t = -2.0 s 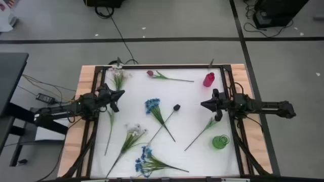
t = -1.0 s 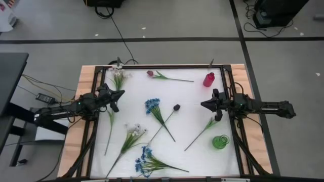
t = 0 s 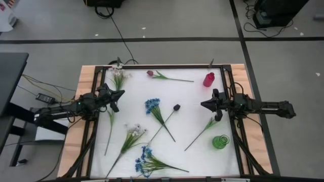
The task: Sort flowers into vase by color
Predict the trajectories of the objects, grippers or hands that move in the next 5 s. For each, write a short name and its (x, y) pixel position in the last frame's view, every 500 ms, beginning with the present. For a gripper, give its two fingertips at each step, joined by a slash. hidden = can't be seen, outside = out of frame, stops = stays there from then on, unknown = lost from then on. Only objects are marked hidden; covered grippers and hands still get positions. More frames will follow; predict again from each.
robot's left gripper: (125, 92)/(125, 92) (125, 91)/(125, 92) (123, 87)/(123, 87) (121, 86)/(121, 86) (125, 87)/(125, 88) (128, 87)/(129, 88) (129, 89)/(130, 90) stops
robot's right gripper: (201, 104)/(201, 103) (201, 104)/(201, 103) (202, 100)/(202, 99) (209, 83)/(209, 83) (205, 83)/(205, 83) (185, 83)/(187, 81) (170, 93)/(173, 90) (159, 101)/(161, 99) (157, 113)/(161, 109) (156, 116)/(160, 111) (158, 115)/(160, 112)

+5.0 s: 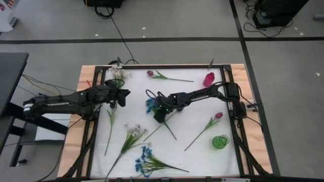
blue flower bunch: (157, 113) (157, 107) (156, 79) (153, 70) (153, 66) (154, 62) (158, 63) (161, 66) (163, 67) (179, 58) (199, 52)
black tulip: (165, 121) (165, 116) (167, 94) (172, 117) (172, 118) stops
robot's left gripper: (129, 90)/(131, 92) (131, 87)/(133, 89) (133, 81)/(135, 86) (137, 82)/(139, 88) (155, 80)/(155, 88) (161, 85)/(161, 87) (159, 88)/(159, 89) (160, 91)/(160, 91) (159, 88)/(159, 90) (144, 75)/(146, 81) (137, 73)/(138, 79)
robot's right gripper: (158, 115)/(160, 112) (158, 107)/(158, 107) (158, 82)/(158, 82) (156, 74)/(157, 73) (156, 67)/(156, 67) (156, 66)/(156, 66) (161, 78)/(162, 72) (156, 82)/(157, 75) (157, 77)/(157, 76) (172, 64)/(173, 64) (197, 57)/(198, 57)

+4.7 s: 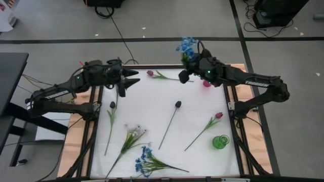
blue flower bunch: (187, 54) (206, 51) (222, 51) (221, 59) (226, 56) (224, 55) (220, 59) (217, 63) (213, 64) stops
robot's right gripper: (183, 60)/(183, 59) (207, 55)/(207, 54) (212, 53)/(213, 53) (213, 64)/(214, 64) (219, 56)/(219, 56) (217, 57)/(218, 57) (212, 64)/(216, 63) (214, 68)/(219, 67) (212, 67)/(217, 66) (216, 78)/(221, 77) (211, 97)/(215, 96)

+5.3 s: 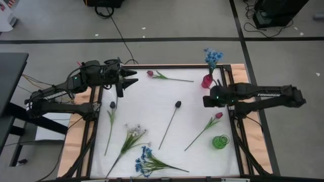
red tulip: (208, 127) (208, 127) (208, 127) (206, 127) (199, 121) (201, 108) (206, 95) (211, 85) (221, 70) (220, 67) (215, 68)
robot's right gripper: (207, 106)/(212, 106) (205, 124)/(210, 124) (205, 128)/(210, 129) (204, 126)/(207, 127) (199, 121)/(199, 121) (197, 108)/(198, 108) (204, 97)/(204, 96) (211, 86)/(211, 86) (219, 72)/(220, 71) (213, 71)/(213, 71) (211, 64)/(211, 64)

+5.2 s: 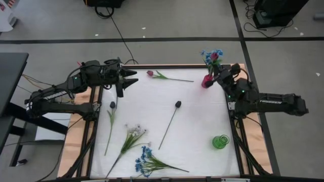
blue flower bunch: (211, 62) (215, 61) (219, 60) stops
red tulip: (214, 68) (213, 65) (213, 63) (215, 61) (218, 59) (216, 62) (216, 67) stops
pink glass vase: (207, 81) (210, 80) stops
robot's right gripper: (212, 63)/(212, 63) (213, 59)/(213, 59) (210, 60)/(210, 60) (222, 56)/(222, 56) (221, 58)/(222, 58) (215, 63)/(219, 63) (214, 71)/(218, 72) (209, 85)/(212, 86) (189, 101)/(192, 102) (174, 108)/(177, 110) (172, 110)/(175, 112)

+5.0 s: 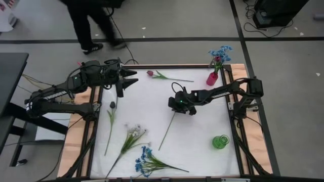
red tulip: (165, 77) (165, 77) (165, 77) (165, 77) (165, 77) (165, 77) (165, 77) (166, 77) (171, 72) (177, 66) (184, 59)
robot's right gripper: (172, 110)/(175, 112) (171, 111)/(174, 112) (163, 100)/(166, 100) (164, 85)/(166, 82) (166, 79)/(167, 76) (168, 79)/(169, 76) (169, 81)/(170, 79) (171, 81)/(171, 81) (164, 73)/(164, 72) (165, 64)/(165, 64) (181, 68)/(181, 68)

